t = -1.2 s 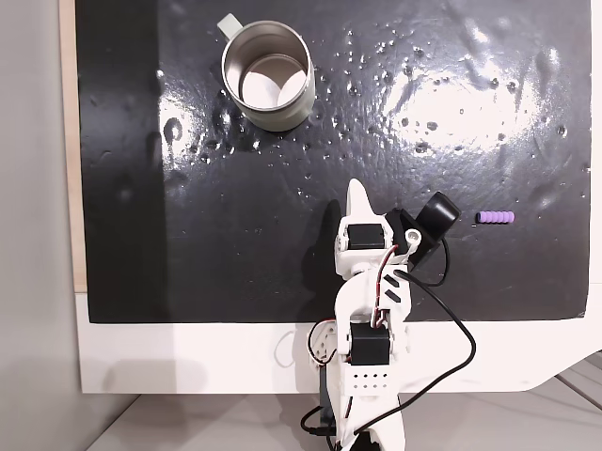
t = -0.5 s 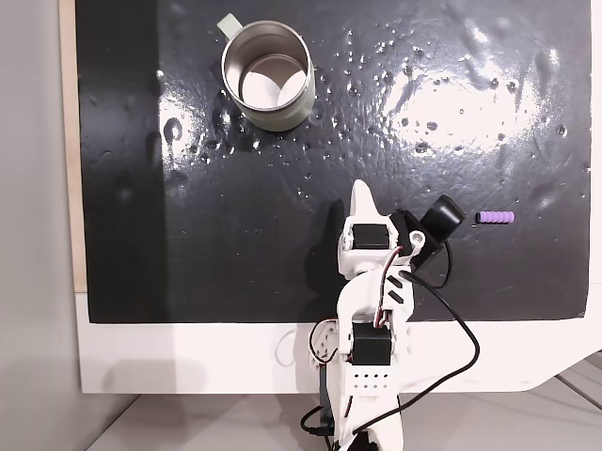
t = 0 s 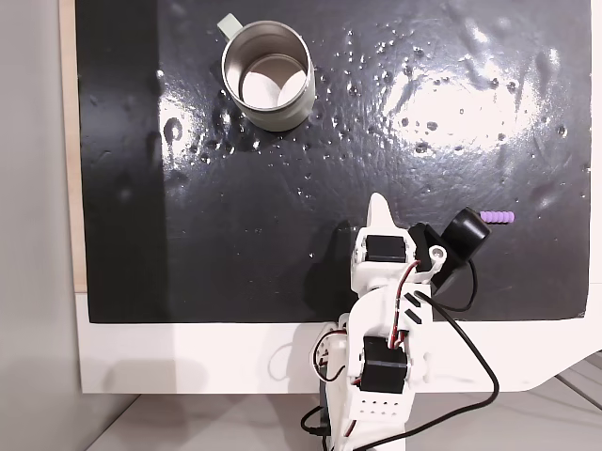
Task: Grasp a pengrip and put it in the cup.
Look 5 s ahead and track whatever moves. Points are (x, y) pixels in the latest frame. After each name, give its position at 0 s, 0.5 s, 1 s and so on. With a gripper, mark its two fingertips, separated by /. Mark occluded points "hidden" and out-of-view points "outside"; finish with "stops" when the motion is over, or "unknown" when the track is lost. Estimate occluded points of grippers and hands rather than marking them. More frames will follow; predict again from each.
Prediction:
purple pen grip: (496, 217) (496, 217) (496, 217) (496, 217) (496, 217) (496, 217) (496, 217) (495, 220) (499, 224) (518, 231) (538, 237)
gripper: (384, 199)/(384, 199) (409, 224)/(409, 224) (472, 260)/(473, 257) (507, 278)/(523, 225) (522, 257)/(536, 209) (508, 231)/(513, 186) (501, 231)/(503, 189) (494, 230)/(495, 204) (495, 230)/(495, 228) (506, 235)/(506, 234) (538, 240)/(539, 238)

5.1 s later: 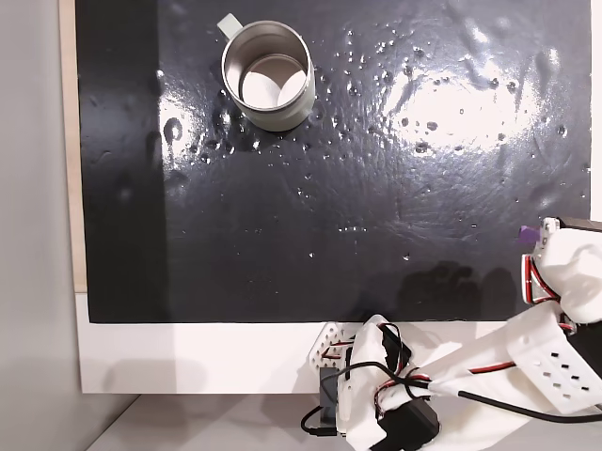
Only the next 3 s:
purple pen grip: (542, 239) (530, 181) (438, 105) (383, 59) hidden hidden hidden
gripper: (546, 239)/(546, 237) (538, 183)/(538, 181) (456, 95)/(456, 94) (348, 42)/(348, 40) (267, 32)/(267, 30) (244, 52)/(243, 50) (244, 59)/outside

